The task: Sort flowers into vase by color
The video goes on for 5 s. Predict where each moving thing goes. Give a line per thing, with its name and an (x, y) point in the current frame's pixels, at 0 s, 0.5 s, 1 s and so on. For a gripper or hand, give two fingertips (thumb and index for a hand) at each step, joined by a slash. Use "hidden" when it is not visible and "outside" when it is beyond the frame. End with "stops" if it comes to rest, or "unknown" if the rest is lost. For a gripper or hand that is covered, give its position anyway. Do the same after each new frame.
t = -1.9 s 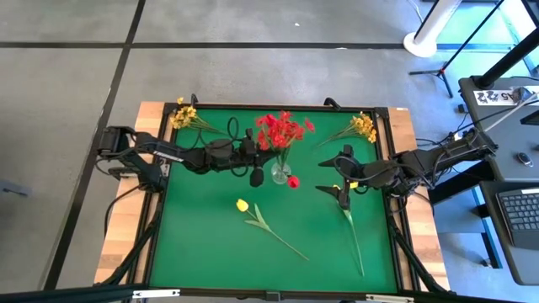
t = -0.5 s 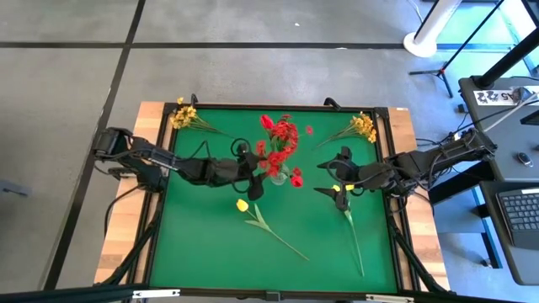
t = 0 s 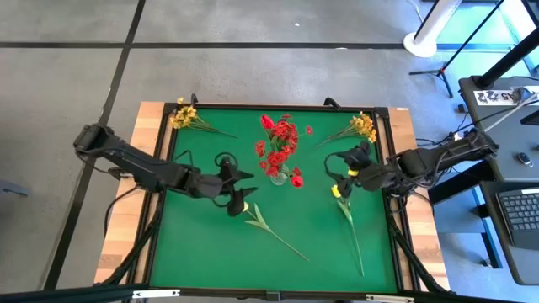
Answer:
yellow tulip: (349, 221) (349, 221) (349, 221) (349, 221) (349, 221) (349, 221) (349, 214) (346, 193) (364, 152) (357, 132) (342, 117)
robot's left gripper: (254, 177)/(257, 188) (248, 186)/(251, 196) (247, 190)/(250, 200) (247, 191)/(250, 201) (246, 192)/(249, 203) (246, 193)/(249, 203) (247, 188)/(251, 198) (247, 188)/(251, 198) (250, 179)/(254, 190) (257, 141)/(263, 151) (260, 148)/(263, 160)
robot's right gripper: (327, 172)/(337, 156) (340, 202)/(350, 187) (343, 218)/(355, 205) (342, 227)/(355, 214) (342, 232)/(354, 218) (342, 230)/(355, 219) (348, 216)/(353, 212) (344, 202)/(344, 201) (355, 148)/(355, 148) (365, 128)/(365, 128) (320, 145)/(320, 145)

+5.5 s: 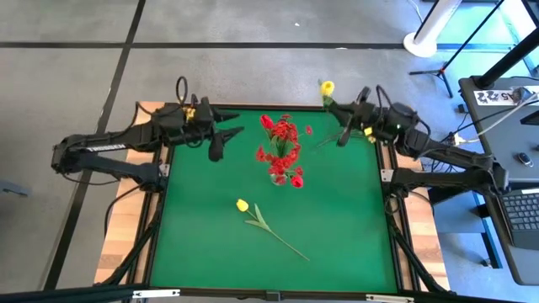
yellow tulip: (327, 103) (309, 91) (297, 96) (290, 97) (283, 98) (280, 97) (287, 90) stops
yellow flower bunch: (355, 129) (355, 129) (355, 129) (355, 129) (355, 129) (355, 129) (355, 129) (355, 129) (355, 129) (342, 131) (326, 133)
robot's left gripper: (239, 116)/(243, 128) (242, 108)/(246, 116) (244, 114)/(249, 121) (242, 111)/(248, 118) (241, 109)/(247, 116) (238, 108)/(244, 115) (233, 119)/(240, 126) (238, 124)/(243, 131) (238, 130)/(243, 138) (239, 135)/(243, 144) (239, 134)/(244, 143)
robot's right gripper: (326, 104)/(326, 104) (308, 89)/(308, 89) (298, 89)/(298, 89) (284, 93)/(284, 93) (282, 100)/(283, 96) (293, 110)/(297, 98) (320, 118)/(330, 109) (331, 132)/(344, 130) (336, 133)/(349, 135) (335, 131)/(347, 133) (330, 148)/(331, 148)

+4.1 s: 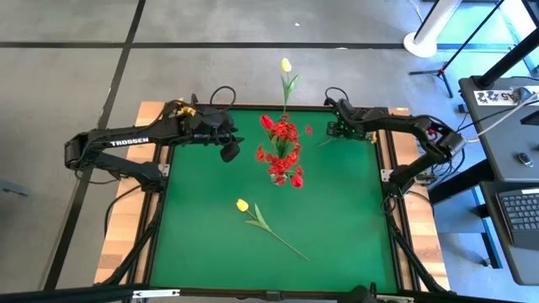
yellow flower bunch: (355, 129) (339, 131) (323, 134) (315, 105) (306, 83) (294, 88) (283, 95) (275, 107) (265, 125) stops
robot's left gripper: (238, 131)/(243, 140) (239, 135)/(243, 143) (239, 134)/(244, 143) (239, 132)/(244, 140) (243, 127)/(248, 136) (243, 119)/(249, 127) (243, 119)/(249, 127) (243, 120)/(248, 129) (240, 123)/(246, 131) (212, 125)/(221, 128) (203, 131)/(213, 130)
robot's right gripper: (339, 134)/(351, 136) (334, 133)/(344, 134) (332, 151)/(332, 151) (324, 129)/(324, 129) (308, 99)/(308, 99) (292, 98)/(292, 98) (283, 104)/(283, 104) (279, 118)/(280, 114) (282, 120)/(282, 110) (298, 111)/(301, 99) (306, 110)/(310, 98)

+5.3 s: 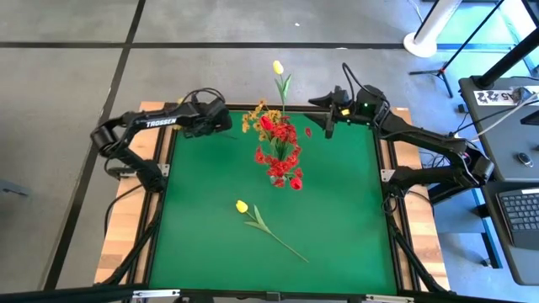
yellow flower bunch: (193, 120) (193, 120) (193, 120) (196, 114) (214, 92) (232, 70) (250, 58) (265, 61) (270, 73) (271, 80) (275, 84)
robot's left gripper: (206, 131)/(215, 129) (204, 130)/(212, 125) (205, 135)/(213, 130) (207, 134)/(214, 130) (214, 131)/(215, 131) (233, 106)/(233, 106) (249, 79)/(249, 79) (267, 81)/(267, 81) (275, 97)/(275, 97) (276, 99)/(276, 99) (283, 105)/(283, 105)
robot's right gripper: (305, 114)/(309, 101) (305, 118)/(308, 105) (305, 120)/(308, 108) (305, 122)/(307, 109) (305, 120)/(307, 108) (305, 120)/(308, 108) (308, 120)/(311, 108) (313, 107)/(318, 92) (299, 108)/(300, 91) (286, 111)/(285, 95) (284, 111)/(284, 101)

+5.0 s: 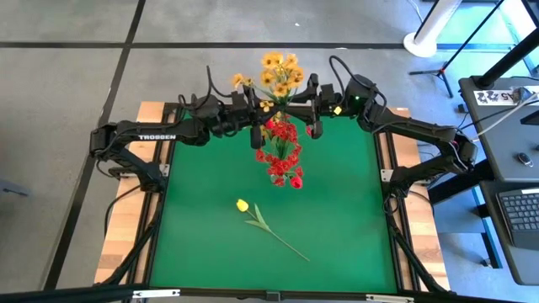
yellow flower bunch: (275, 84) (275, 84) (278, 85) (279, 86) (278, 87) (275, 86) (271, 86) (273, 85) (277, 84) (282, 80) (292, 68)
human hand: outside outside outside outside outside outside outside outside outside (82, 103)/(78, 110) (127, 65)/(124, 73)
robot's left gripper: (283, 105)/(283, 105) (283, 105)/(283, 105) (284, 107)/(284, 107) (283, 105)/(284, 105) (281, 99)/(284, 107) (279, 94)/(279, 95) (272, 89)/(272, 89) (273, 92)/(273, 92) (275, 94)/(275, 94) (275, 94)/(275, 95) (270, 97)/(273, 107)
robot's right gripper: (284, 111)/(284, 101) (284, 116)/(283, 107) (284, 116)/(283, 107) (284, 110)/(284, 109) (288, 99)/(288, 99) (289, 110)/(288, 104) (292, 112)/(291, 95) (288, 111)/(285, 95) (276, 112)/(274, 97) (278, 103)/(278, 102) (289, 87)/(289, 86)

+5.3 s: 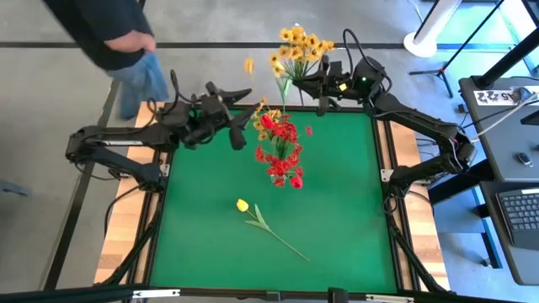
yellow flower bunch: (297, 61) (323, 74) (313, 88) (302, 87) (289, 86) (284, 90) (278, 95) (277, 100) (275, 110) (280, 108) (280, 106)
human hand: (154, 42)/(152, 51) (201, 25)/(196, 33) (260, 18)/(255, 25) (317, 19)/(314, 27) (370, 17)/(365, 25) (422, 6)/(417, 12) outside outside outside outside outside
robot's left gripper: (252, 91)/(259, 104) (233, 97)/(241, 106) (233, 108)/(237, 116) (232, 113)/(236, 120) stops
robot's right gripper: (294, 81)/(294, 80) (309, 87)/(309, 86) (305, 100)/(305, 99) (293, 99)/(293, 99) (284, 102)/(284, 101) (281, 108)/(281, 107) (278, 119)/(278, 118) (278, 123)/(278, 122) (281, 123)/(280, 117) (289, 120)/(289, 113) (304, 117)/(306, 109)

